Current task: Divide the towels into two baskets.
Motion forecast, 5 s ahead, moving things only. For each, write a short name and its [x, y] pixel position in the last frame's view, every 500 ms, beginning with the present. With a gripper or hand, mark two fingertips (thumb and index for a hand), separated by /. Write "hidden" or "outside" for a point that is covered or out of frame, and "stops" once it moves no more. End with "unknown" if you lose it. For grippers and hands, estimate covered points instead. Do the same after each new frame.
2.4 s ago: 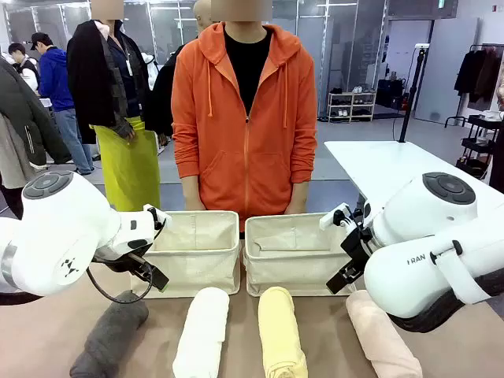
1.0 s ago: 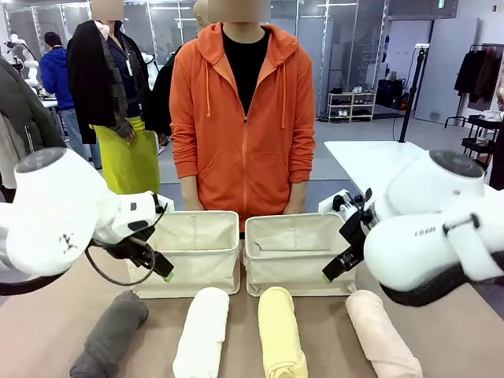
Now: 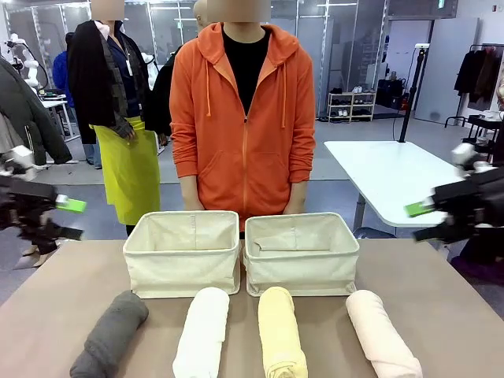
hand on the left: [205, 217]/[198, 230] [205, 217]/[198, 230] [206, 217]/[200, 229] [210, 213]/[203, 225] [202, 202]/[192, 215] [197, 200]/[186, 216] [196, 201]/[185, 218] [193, 200]/[183, 217] [190, 199]/[182, 217] stops
hand on the right: [283, 219]/[289, 231] [283, 219]/[290, 231] [284, 219]/[291, 231] [291, 218]/[296, 230] [303, 216]/[309, 229] [313, 215]/[319, 228] [308, 216]/[314, 229] [299, 217]/[305, 229] [289, 217]/[295, 229] [279, 217]/[285, 229] [279, 217]/[285, 229]
robot's left gripper: [82, 212]/[82, 235] outside outside outside outside outside outside [18, 227]/[5, 252] [74, 265]/[48, 274] [99, 288]/[66, 296] [122, 311]/[86, 319]
robot's right gripper: [415, 237]/[409, 212] outside outside outside stops

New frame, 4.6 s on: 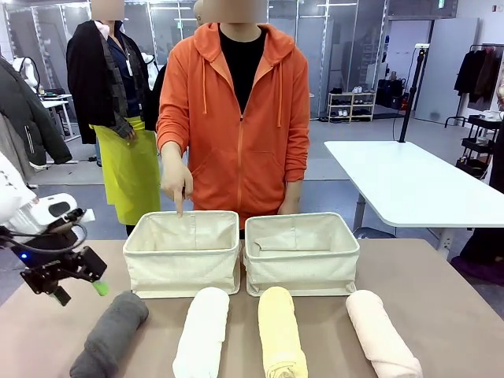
dark gray rolled towel: [109, 336] [109, 336] [109, 337] [108, 338] [108, 339] [110, 339] [115, 338] [119, 338] [116, 324] [113, 294] [122, 276]
robot's left gripper: [103, 293]/[68, 301] [125, 316]/[88, 323] [128, 333]/[90, 339] [131, 345]/[92, 349] [130, 345]/[92, 349] [127, 347]/[101, 349] [126, 348]/[117, 348] [130, 346]/[115, 347] [131, 338]/[114, 338] [116, 304]/[104, 296] [127, 288]/[123, 275]

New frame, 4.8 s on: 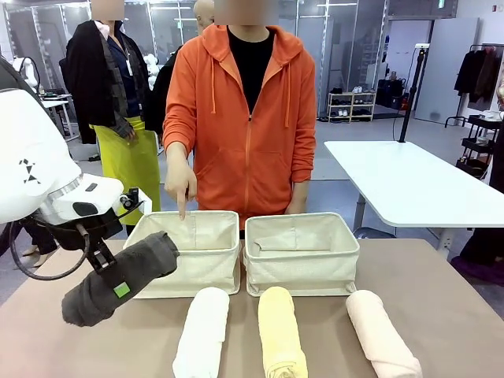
dark gray rolled towel: [120, 278] [124, 274] [134, 256] [159, 235] [184, 215] [190, 222] [193, 228] [191, 227] [191, 234] [190, 241] [190, 247]
hand on the left: [190, 201]/[182, 220] [190, 201]/[182, 220] [190, 201]/[182, 220] [190, 202]/[182, 221] [191, 202]/[183, 221] [193, 202]/[186, 221] [197, 198]/[190, 217] [201, 188]/[195, 203] [200, 199]/[193, 212] [198, 210]/[192, 222] [197, 218]/[190, 230]
robot's left gripper: [123, 294]/[116, 282] [127, 289]/[123, 276] [131, 270]/[134, 252] [169, 228]/[176, 212] [177, 223]/[182, 208] [178, 226]/[184, 211] [187, 235]/[192, 223] [186, 234]/[190, 222] [186, 240]/[191, 220] stops

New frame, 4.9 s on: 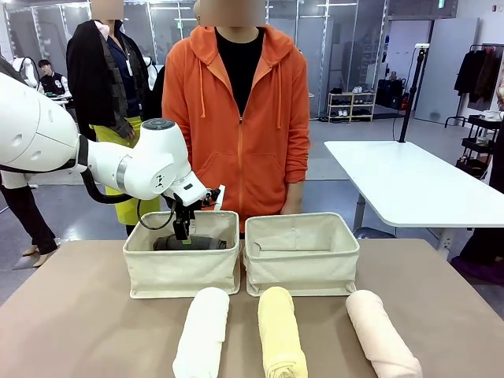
hand on the left: [197, 218]/[191, 230] [195, 218]/[189, 229] [194, 217]/[188, 229] [194, 216]/[188, 229] [194, 215]/[188, 228] [194, 215]/[188, 228] [197, 215]/[191, 228] [203, 215]/[197, 228] [213, 213]/[207, 226] [212, 212]/[206, 225] [205, 212]/[199, 226]
hand on the right: [280, 218]/[285, 231] [277, 218]/[282, 230] [275, 217]/[281, 230] [275, 217]/[281, 229] [275, 217]/[280, 229] [276, 217]/[281, 229] [278, 217]/[284, 229] [283, 212]/[288, 224] [291, 192]/[296, 205] [303, 202]/[313, 220] [300, 201]/[310, 219]
robot's left gripper: [188, 240]/[193, 218] [187, 240]/[193, 218] [186, 237]/[191, 215] [166, 224]/[168, 207] [107, 225]/[110, 220] [26, 258]/[37, 262] outside outside stops

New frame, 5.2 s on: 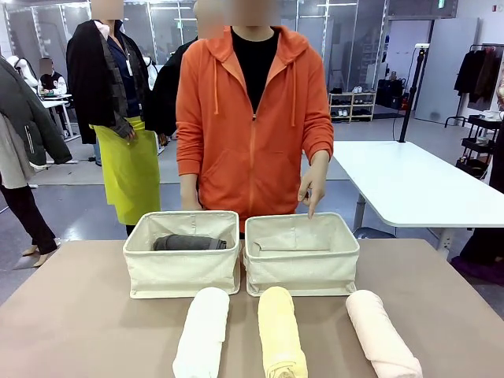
pale pink rolled towel: [383, 338] [383, 338] [383, 338] [383, 338] [383, 338] [383, 338] [382, 338] [393, 327] [402, 325] [403, 326] [382, 286]
hand on the left: [202, 213]/[196, 226] [190, 213]/[184, 226] [194, 214]/[187, 228] [197, 214]/[191, 228] stops
robot's right gripper: outside [439, 266]/[416, 245] [405, 286]/[374, 274] [395, 301]/[361, 296] [390, 317]/[356, 317] [384, 335]/[354, 338] [376, 335]/[358, 337] [379, 322]/[359, 329] [389, 317]/[372, 328] [389, 320]/[372, 331] [385, 289]/[378, 309]

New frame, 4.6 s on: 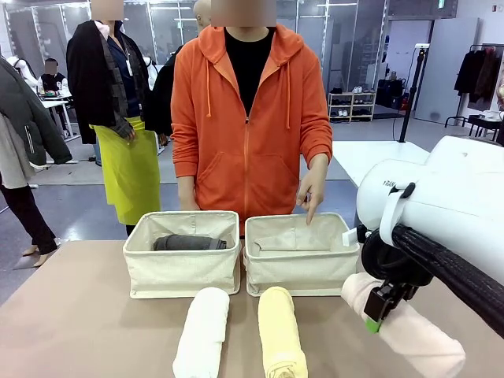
pale pink rolled towel: [402, 326] [377, 276] [352, 225] [317, 213] [300, 222] [294, 238] [290, 251] stops
hand on the right: [298, 204]/[308, 225] [298, 204]/[308, 225] [298, 204]/[307, 225] [298, 204]/[306, 224] [293, 202]/[301, 220] [290, 209]/[297, 224] [289, 217]/[295, 229] stops
robot's right gripper: [389, 320]/[372, 331] [380, 278]/[377, 299] [341, 218]/[348, 239] [299, 207]/[305, 226] [289, 218]/[294, 234] [284, 215]/[291, 237] [285, 215]/[292, 238] [284, 215]/[291, 238] [284, 215]/[291, 238] [291, 211]/[296, 231] [343, 219]/[344, 231]

